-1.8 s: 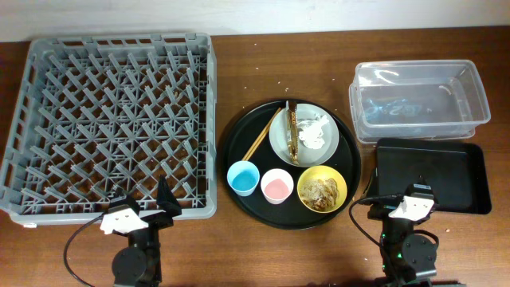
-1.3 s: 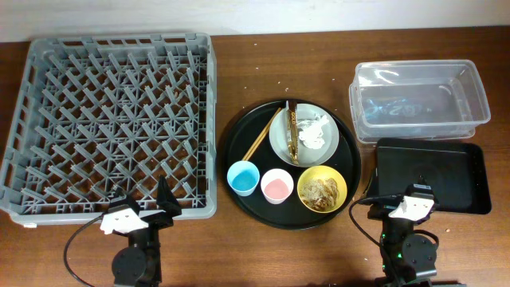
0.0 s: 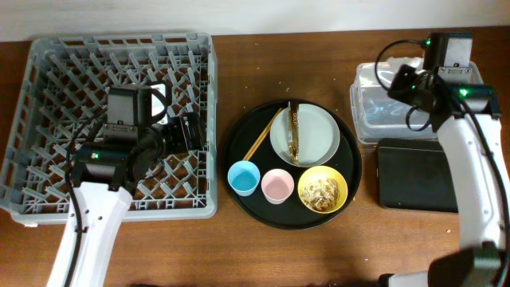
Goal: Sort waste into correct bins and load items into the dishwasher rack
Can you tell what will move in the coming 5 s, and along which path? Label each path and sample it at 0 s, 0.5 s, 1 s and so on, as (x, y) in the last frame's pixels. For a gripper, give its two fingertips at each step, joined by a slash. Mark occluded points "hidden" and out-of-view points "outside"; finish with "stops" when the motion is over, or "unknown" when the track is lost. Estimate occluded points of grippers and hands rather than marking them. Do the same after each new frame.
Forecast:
crumpled white napkin: (403, 65) (399, 81) (395, 96) (392, 105) hidden hidden hidden hidden hidden hidden hidden
brown and gold wrapper: (293, 132) (329, 119) (365, 105) (386, 97) hidden hidden hidden (386, 97) hidden hidden hidden
pink cup: (277, 186) (277, 186) (277, 186) (282, 169) (283, 134) (231, 132) (168, 160) (105, 189) hidden hidden hidden
blue cup: (243, 178) (243, 178) (243, 178) (243, 178) (243, 178) (243, 178) (243, 178) (243, 178) (246, 165) (250, 145) (232, 140)
robot's left gripper: (162, 132)/(202, 125) (162, 132)/(203, 125) (162, 132)/(203, 125) (163, 132)/(203, 125) (197, 110)/(201, 110) (243, 137)/(239, 142) (211, 125)/(221, 119) (88, 199)/(105, 177) (123, 129)/(150, 112) (249, 118)/(250, 129) (211, 132)/(231, 130)
robot's right gripper: (393, 85)/(394, 85) (291, 133)/(307, 132) (400, 84)/(415, 100) (286, 184)/(305, 180) (287, 129)/(287, 128) (255, 118)/(255, 118) (292, 109)/(306, 98) (292, 147)/(317, 139) (257, 171)/(265, 168) (262, 118)/(262, 118) (295, 113)/(315, 103)

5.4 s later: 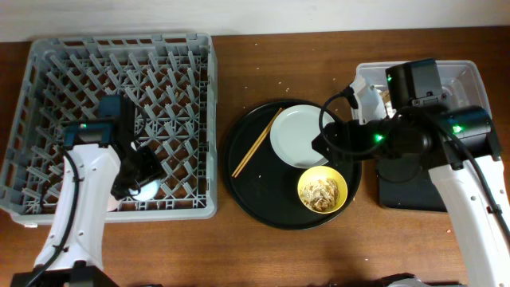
blue cup: (143, 184) (158, 218) (185, 265) (218, 251) (215, 252) (193, 265) (186, 269) (207, 257) (224, 247) hidden (282, 169)
robot's left gripper: (131, 190)/(156, 177) (129, 212)/(165, 191) (119, 188)/(158, 164) (77, 196)/(121, 166) (77, 196)/(121, 166) (78, 200)/(122, 169) (79, 202)/(123, 171) (80, 203)/(123, 172) (85, 200)/(128, 170) (93, 182)/(134, 156) (183, 131)/(216, 128)
robot's right gripper: (313, 145)/(342, 142) (314, 151)/(346, 148) (272, 176)/(297, 164) (244, 228)/(267, 213) (219, 245)/(253, 251) (181, 261)/(214, 270) (157, 274)/(191, 283) (193, 237)/(216, 246) (245, 221)/(245, 221) (263, 182)/(278, 180) (297, 167)/(309, 167)

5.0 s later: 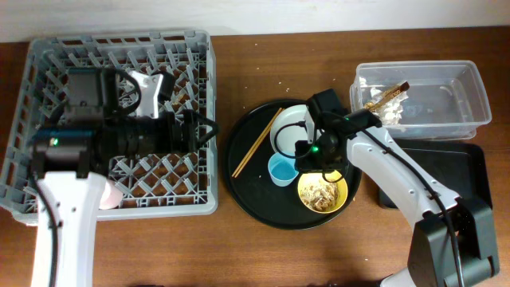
blue cup: (282, 169) (280, 168) (264, 125) (181, 135) (75, 177) (45, 189) (53, 193) stops
yellow bowl: (322, 189) (322, 189) (322, 189) (322, 189) (322, 189) (322, 189) (322, 189) (322, 189) (337, 183) (376, 170) (412, 155)
food scraps: (320, 194) (320, 194) (320, 194) (320, 194) (320, 194) (320, 194) (320, 194) (320, 194) (338, 190) (381, 182) (418, 177)
robot's left gripper: (183, 131)/(216, 128) (214, 131)/(239, 127) (244, 122)/(243, 122) (227, 127)/(235, 124) (47, 197)/(60, 174) (33, 203)/(38, 179) (46, 219)/(50, 181) (17, 176)/(40, 133) (164, 119)/(208, 117) stops
robot's right gripper: (297, 167)/(309, 167) (297, 164)/(297, 164) (273, 115)/(273, 114) (303, 93)/(307, 90) (277, 132)/(291, 129) (279, 138)/(293, 134) (280, 141)/(294, 137) (303, 143)/(324, 143) (291, 186)/(303, 183) (326, 168)/(327, 169) (418, 147)/(418, 147)

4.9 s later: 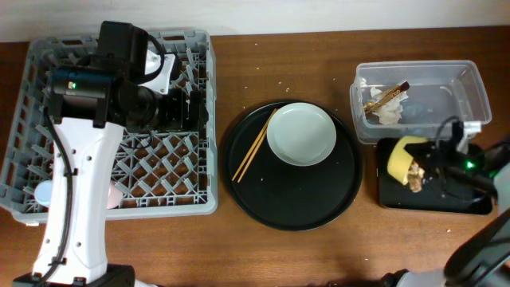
yellow bowl: (406, 159) (422, 153) (374, 157) (303, 169) (302, 191) (305, 189) (306, 189) (306, 189) (303, 188) (236, 156) (115, 99)
robot's left gripper: (164, 119)/(208, 117) (164, 119)/(208, 117) (164, 119)/(208, 117) (163, 119)/(207, 117) (163, 119)/(207, 117) (163, 119)/(207, 117) (163, 119)/(208, 117) (183, 99)/(224, 98) (278, 176)/(292, 181) (192, 116)/(192, 116) (75, 91)/(75, 91)
robot's right gripper: (403, 147)/(404, 147) (425, 147)/(425, 147) (371, 155)/(371, 155) (275, 176)/(275, 176) (290, 191)/(313, 183) (402, 181)/(463, 178) (379, 169)/(422, 177) stops

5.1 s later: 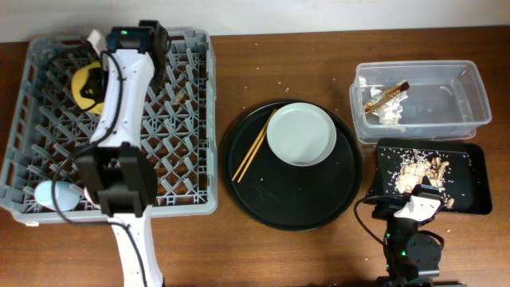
yellow bowl: (91, 88) (102, 93) (113, 99) (125, 109) (131, 116) stops
robot's left gripper: (82, 95)/(82, 95) (89, 101)/(89, 101) (101, 102)/(101, 102) (170, 93)/(212, 85) (251, 150)/(273, 150) (239, 142)/(250, 148) (244, 141)/(258, 149) (244, 138)/(260, 147) (243, 145)/(257, 153) (243, 139)/(259, 148) (243, 130)/(260, 139)

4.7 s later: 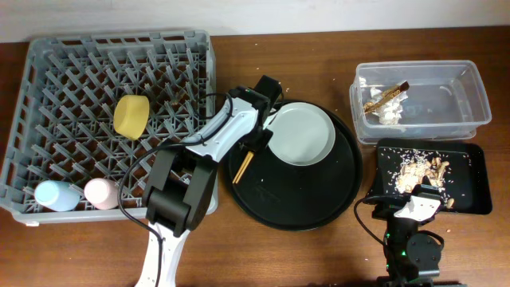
wooden chopstick: (253, 146) (252, 147) (252, 147) (251, 152) (251, 155) (245, 151) (215, 127) (205, 132) stops
wooden chopstick: (257, 147) (255, 148) (255, 148) (257, 154) (258, 157) (257, 157) (252, 155) (249, 155) (244, 156) (230, 128) (204, 145)
light grey plate: (300, 134) (300, 133) (300, 133) (298, 134) (296, 134) (295, 133) (287, 129) (284, 128) (279, 126) stops
round black tray: (293, 165) (293, 165) (293, 165) (295, 166) (296, 166) (295, 165) (289, 160) (287, 159) stops
robot's left gripper: (241, 143)/(257, 152) (243, 139)/(258, 147) (255, 146)/(268, 151) (254, 156)/(264, 160) (250, 123)/(252, 123) (249, 154)/(254, 155) (228, 118)/(230, 118) (207, 121)/(221, 120) (242, 160)/(249, 159) (215, 117)/(215, 117) (234, 104)/(245, 104)

